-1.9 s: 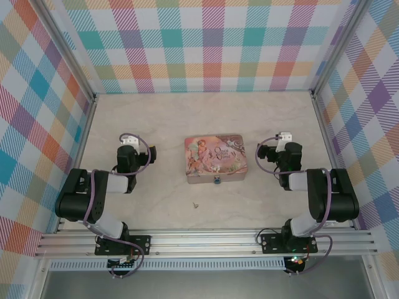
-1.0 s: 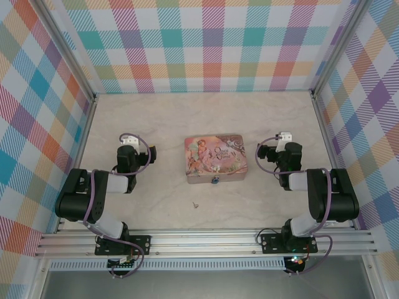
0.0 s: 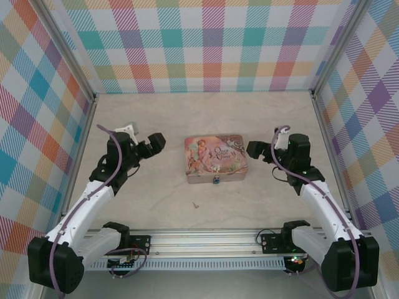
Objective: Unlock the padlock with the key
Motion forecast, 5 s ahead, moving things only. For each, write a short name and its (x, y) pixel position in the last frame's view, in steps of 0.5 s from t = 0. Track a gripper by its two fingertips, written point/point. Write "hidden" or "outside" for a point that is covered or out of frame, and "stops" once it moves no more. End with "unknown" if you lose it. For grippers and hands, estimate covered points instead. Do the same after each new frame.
pink illustrated tin box: (216, 158) (215, 158) (206, 154) (203, 153) stops
small blue padlock: (216, 180) (216, 180) (209, 177) (206, 174) hidden hidden hidden hidden (204, 173) stops
small silver key: (196, 205) (196, 205) (196, 205) (196, 205) hidden hidden hidden hidden hidden hidden (200, 153)
robot's left gripper: (144, 144)/(161, 137) (173, 166)/(189, 158) (177, 161)/(192, 151) (157, 150)/(172, 139) (138, 148)/(156, 136) (133, 151)/(151, 139) (132, 151)/(151, 139) (133, 151)/(151, 139) (148, 147)/(162, 139) (183, 143)/(189, 144) (196, 150)/(199, 150)
robot's right gripper: (249, 144)/(265, 146) (233, 162)/(249, 167) (220, 158)/(236, 161) (219, 149)/(237, 150) (199, 197)/(209, 189) (190, 209)/(196, 200) (196, 209)/(200, 204) (196, 206)/(196, 206) (199, 180)/(199, 180) (201, 156)/(201, 156) (199, 158)/(199, 158)

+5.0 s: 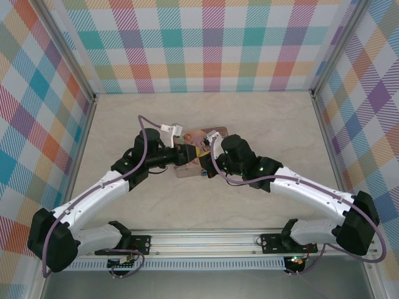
small blue padlock: (204, 173) (205, 172) (204, 172) (204, 172) (204, 172) (205, 172) (205, 172) (205, 172) (204, 172) (200, 168) (196, 165)
small silver key: (200, 153) (200, 145) (206, 126) (211, 129) (213, 130) (214, 130) (213, 139) (212, 150) stops
robot's left gripper: (196, 150)/(199, 150) (198, 144)/(198, 145) (204, 124)/(204, 124) (211, 129)/(211, 130) (213, 130)/(213, 130) (213, 130)/(213, 130) (198, 123)/(205, 129) (183, 169)/(194, 171) (188, 178)/(201, 179) (182, 171)/(197, 172) (182, 163)/(196, 165)
robot's right gripper: (199, 158)/(199, 158) (205, 159)/(211, 155) (218, 155)/(220, 141) (214, 142)/(213, 132) (211, 141)/(210, 136) (210, 138)/(210, 137) (214, 141)/(215, 141) (215, 151)/(215, 151) (214, 149)/(215, 149) (216, 147)/(216, 147) (217, 152)/(217, 152)

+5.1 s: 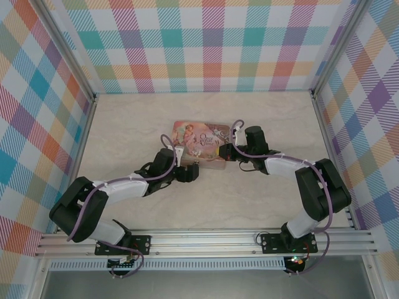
small silver key: (214, 151) (214, 151) (214, 150) (214, 150) (216, 151) (222, 158) (221, 175) (216, 171) (214, 169) (211, 167) (209, 166)
robot's left gripper: (182, 167)/(197, 169) (186, 170)/(202, 173) (188, 164)/(203, 167) (193, 163)/(201, 164) (195, 163)/(199, 164) (198, 162)/(202, 162) (205, 161)/(209, 161) (208, 162)/(212, 161) stops
robot's right gripper: (217, 151)/(217, 151) (217, 150)/(217, 150) (217, 150)/(217, 150) (217, 150)/(217, 150) (218, 150)/(218, 150) (227, 160)/(227, 160) (222, 177)/(222, 176) (218, 174)/(219, 174) (215, 172)/(215, 172) (212, 169)/(212, 169) (212, 168)/(212, 168)

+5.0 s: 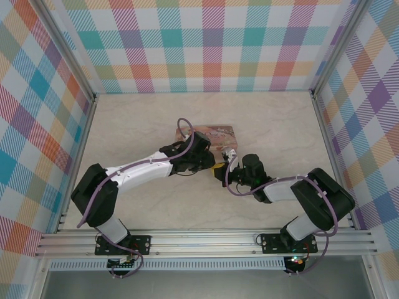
small silver key: (209, 166) (210, 166) (210, 166) (211, 165) (211, 165) (212, 164) (214, 156) hidden (211, 163) (209, 167) (209, 170)
robot's left gripper: (208, 162)/(212, 161) (208, 162)/(212, 161) (208, 162)/(212, 161) (209, 162)/(213, 161) (210, 162)/(213, 161) (211, 161)/(214, 160) (210, 157)/(213, 156) (208, 161)/(216, 158) (202, 160)/(214, 155) (200, 165)/(208, 158) (204, 165)/(210, 160)
robot's right gripper: (212, 168)/(212, 168) (212, 168)/(212, 168) (213, 167)/(213, 167) (214, 166)/(214, 165) (214, 164)/(214, 164) (214, 163)/(214, 163) (213, 158)/(213, 158) (214, 156)/(214, 156) (213, 161)/(213, 161) (211, 168)/(212, 168) (212, 171)/(213, 171)

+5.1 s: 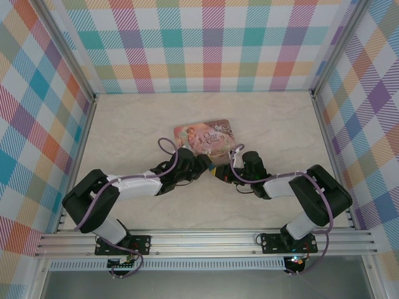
small silver key: (209, 170) hidden hidden hidden (214, 167) (216, 167) (218, 168) hidden hidden hidden hidden
robot's left gripper: (205, 166)/(210, 161) (208, 168)/(212, 164) (210, 167)/(214, 162) (211, 166)/(215, 161) (212, 164)/(213, 163) stops
robot's right gripper: (213, 172)/(213, 172) (213, 173)/(213, 173) (214, 171)/(214, 171) (214, 170)/(214, 170) (215, 169)/(215, 169) (213, 168)/(217, 171) (222, 169)/(231, 165) (215, 185)/(223, 174) (216, 179)/(221, 170) (219, 174)/(221, 169) (217, 172)/(219, 168)

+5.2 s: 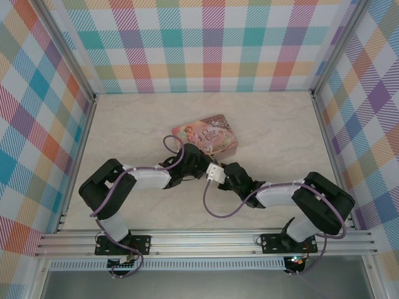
small blue padlock: (214, 161) (214, 160) (214, 160) (213, 159) hidden (211, 159) (212, 159) (213, 160) (213, 160) (209, 160) (205, 161)
robot's left gripper: (212, 161)/(212, 161) (212, 161)/(212, 161) (212, 161)/(212, 161) (212, 161)/(212, 161) (211, 160)/(211, 159) (210, 159)/(210, 159) (210, 160)/(210, 159) (205, 165)/(208, 159) (196, 163)/(204, 154) (156, 139)/(170, 128) (151, 128)/(168, 120)
robot's right gripper: (217, 171)/(219, 167) (214, 169)/(218, 161) (215, 168)/(217, 164) (216, 165)/(216, 164) (215, 163)/(215, 162) (214, 163)/(214, 162) (215, 163)/(215, 162) (216, 165)/(216, 165) (215, 165)/(216, 165) (214, 166)/(215, 166) (223, 162)/(233, 161)

